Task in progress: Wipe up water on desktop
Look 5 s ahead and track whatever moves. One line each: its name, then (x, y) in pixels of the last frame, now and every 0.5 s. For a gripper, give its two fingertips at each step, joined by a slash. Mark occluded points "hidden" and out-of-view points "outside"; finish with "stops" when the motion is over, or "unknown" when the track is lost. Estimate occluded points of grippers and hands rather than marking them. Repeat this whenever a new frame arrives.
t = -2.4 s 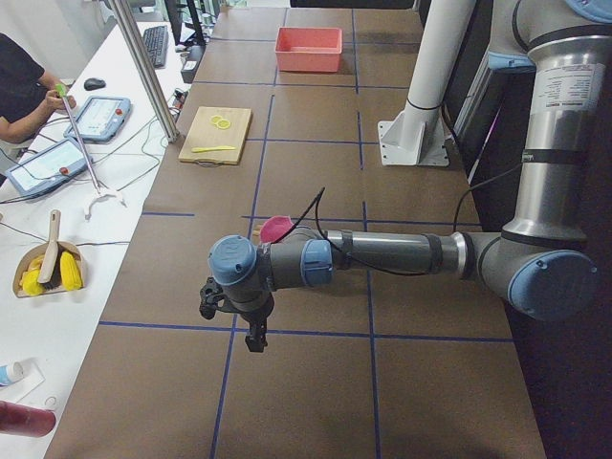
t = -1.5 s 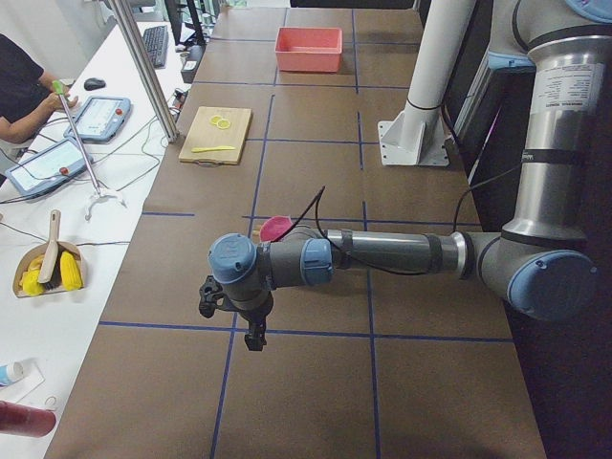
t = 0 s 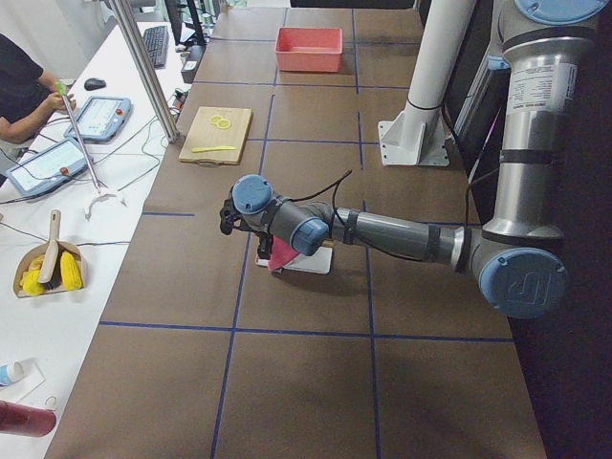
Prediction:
pink cloth: (277, 240) (277, 241) (277, 242) (277, 243) (277, 243) (277, 243) (276, 243) (275, 243) (269, 229) (258, 197) (255, 172)
robot's left gripper: (269, 253)/(273, 223) (279, 250)/(284, 222) (281, 248)/(286, 224) (283, 247)/(286, 230) (284, 246)/(287, 231) (285, 243)/(286, 235) (286, 241)/(286, 239) (286, 238)/(286, 237) (276, 230)/(276, 229) (264, 199)/(264, 198) (254, 154)/(254, 153)

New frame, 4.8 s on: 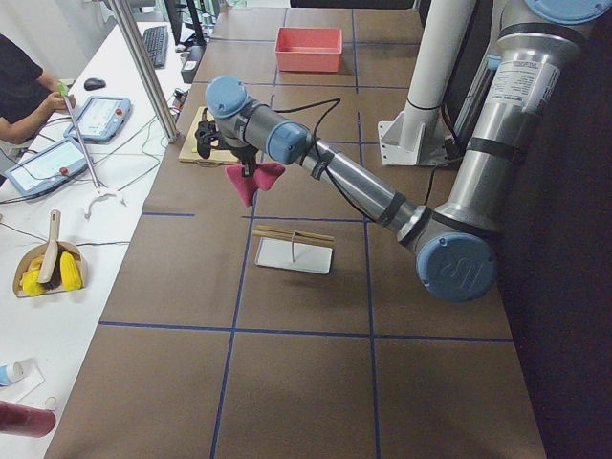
pink cloth: (252, 181) (257, 163) (261, 139) (266, 120) (273, 111) (281, 106) (288, 102) (288, 102) stops
robot's left gripper: (254, 170)/(254, 169) (258, 146)/(258, 146) (266, 125)/(266, 124) (268, 105)/(267, 104) (277, 97)/(277, 96) (287, 91)/(286, 91) (291, 89)/(291, 88) (292, 89)/(292, 88) (293, 89)/(292, 88) (293, 89)/(292, 88) (295, 92)/(291, 83)
robot's right gripper: outside (283, 13)/(281, 8) (277, 37)/(272, 33) (291, 66)/(281, 61) (300, 78)/(288, 71) (307, 85)/(293, 77) (309, 87)/(295, 79) (312, 89)/(298, 82) (310, 91)/(299, 85) (304, 90)/(303, 89) (304, 89)/(304, 89)

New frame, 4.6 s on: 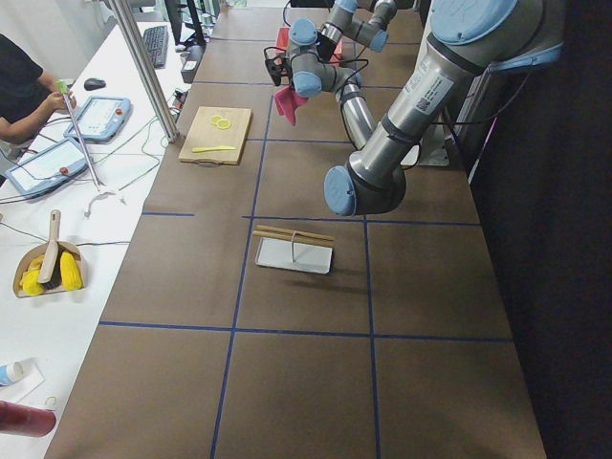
pink cloth: (290, 102) (294, 102) (301, 99) (306, 96) hidden hidden (339, 97) (327, 96) (311, 96) (296, 96) (297, 99)
robot's left gripper: (293, 89)/(292, 88) (296, 93)/(290, 81) (293, 95)/(283, 74) (281, 105)/(270, 83) (281, 121)/(273, 100) (273, 146)/(268, 124) (265, 177)/(264, 154) (267, 203)/(269, 180) (266, 207)/(269, 184) (266, 207)/(269, 184) (267, 215)/(270, 191)
robot's right gripper: (304, 89)/(304, 89) (304, 88)/(304, 88) (305, 85)/(305, 84) (315, 74)/(315, 73) (334, 68)/(333, 68) (338, 82)/(338, 81) (344, 93)/(344, 92) (325, 95)/(325, 95) (305, 98)/(306, 97) (292, 85)/(293, 85) (287, 80)/(288, 80)

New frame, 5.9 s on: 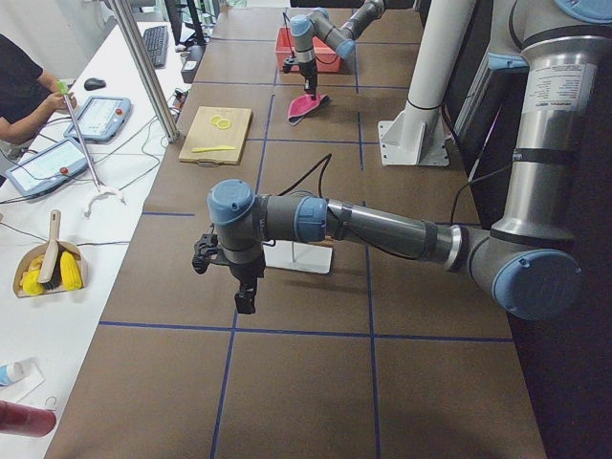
pink cloth: (306, 107) (305, 106) (304, 106) (299, 103) (290, 98) (304, 104) (325, 113) (316, 92) (303, 66) (294, 40) (297, 27)
robot's right gripper: (314, 99)/(314, 98) (340, 107)/(340, 106) (326, 102)/(326, 101) (300, 87)/(300, 86) (296, 85)/(296, 84) (312, 96)/(312, 95) (336, 105)/(336, 104) (328, 91)/(329, 91) (307, 49)/(308, 48) (300, 25)/(301, 24) (304, 7)/(304, 7)

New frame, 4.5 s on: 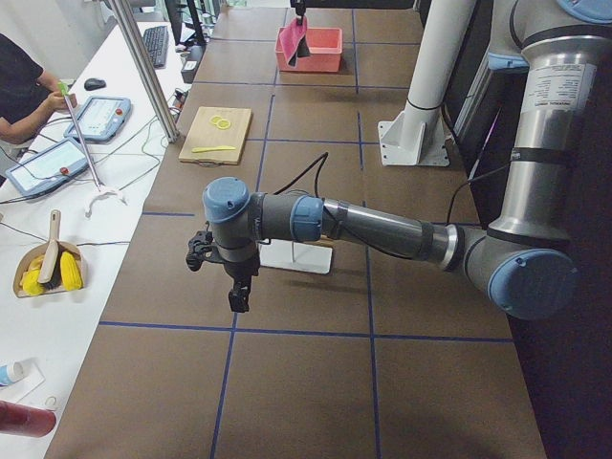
pink cloth: (294, 41) (296, 27) (299, 21) (301, 32) (303, 42) (304, 50) stops
robot's left gripper: (245, 309)/(254, 277) (245, 306)/(254, 274) (245, 306)/(254, 273) (245, 306)/(254, 274) (247, 309)/(255, 276) (249, 312)/(257, 279) (254, 324)/(261, 291) (269, 337)/(274, 303) stops
robot's right gripper: (300, 26)/(301, 26) (304, 7)/(304, 7) (305, 6)/(305, 5) (305, 7)/(304, 2) outside outside outside stops

